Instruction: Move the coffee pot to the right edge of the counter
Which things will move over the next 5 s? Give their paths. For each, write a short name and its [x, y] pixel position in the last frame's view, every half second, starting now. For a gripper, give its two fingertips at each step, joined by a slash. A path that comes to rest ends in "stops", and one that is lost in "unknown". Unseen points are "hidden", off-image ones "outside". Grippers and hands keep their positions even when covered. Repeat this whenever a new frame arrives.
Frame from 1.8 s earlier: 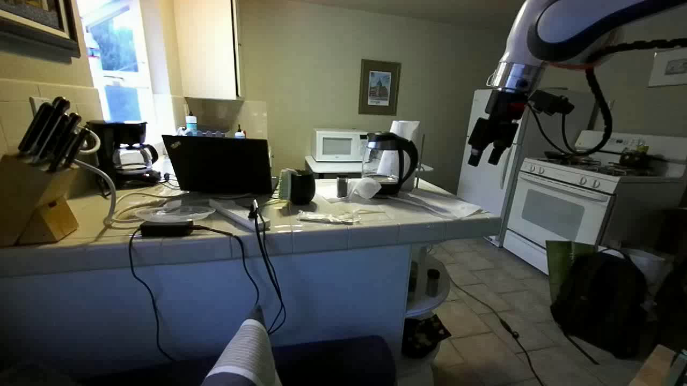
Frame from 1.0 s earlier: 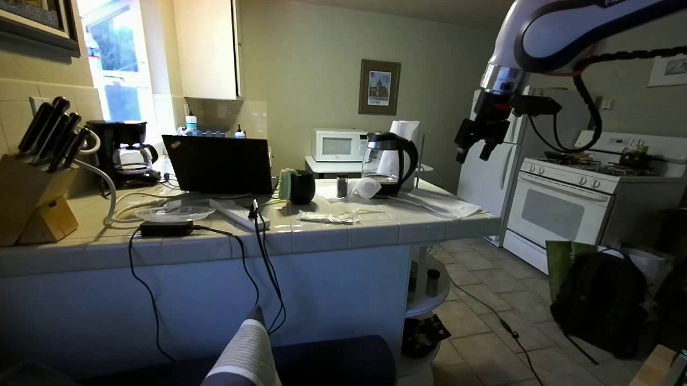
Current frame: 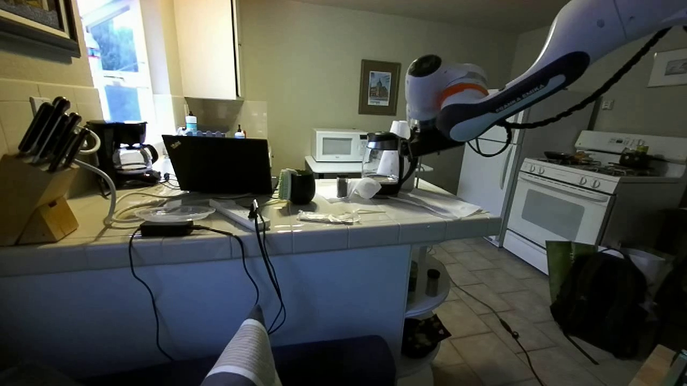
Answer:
glass coffee pot with black handle: [388, 163] [388, 163] [388, 163] [388, 163] [388, 163] [388, 163] [388, 163] [388, 163] [383, 159] [377, 153] [373, 145]
gripper: [437, 152]/[411, 159] [412, 157]/[389, 167] [416, 146]/[395, 159] [424, 141]/[403, 154] [429, 142]/[409, 156] [426, 146]/[406, 159] [421, 150]/[409, 157] [419, 152]/[410, 156] [417, 151]/[408, 154] [409, 144]/[399, 146] [405, 135]/[395, 137]

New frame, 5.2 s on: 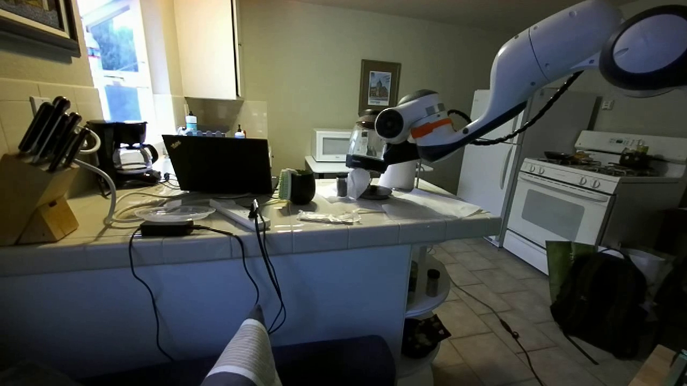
glass coffee pot with black handle: [372, 142] [390, 137] [409, 144] [431, 148] [442, 156] [441, 166] [440, 171] [439, 173] stops
gripper: [408, 131]/[398, 133] [428, 121]/[417, 124] [450, 128]/[438, 132] [475, 131]/[463, 134] [484, 143]/[472, 147] [481, 154]/[470, 157] [475, 156]/[463, 159] [472, 157]/[461, 161] [476, 159]/[465, 164] [482, 162]/[460, 172] [465, 173]/[439, 184]

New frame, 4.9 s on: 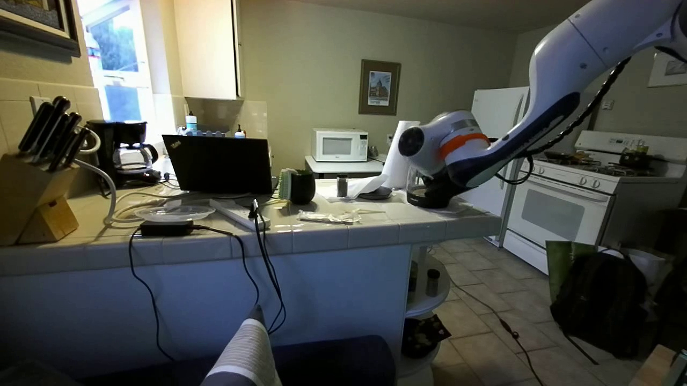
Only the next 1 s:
gripper: [467, 173]/[441, 184] [464, 160]/[435, 170] [463, 134]/[433, 143]

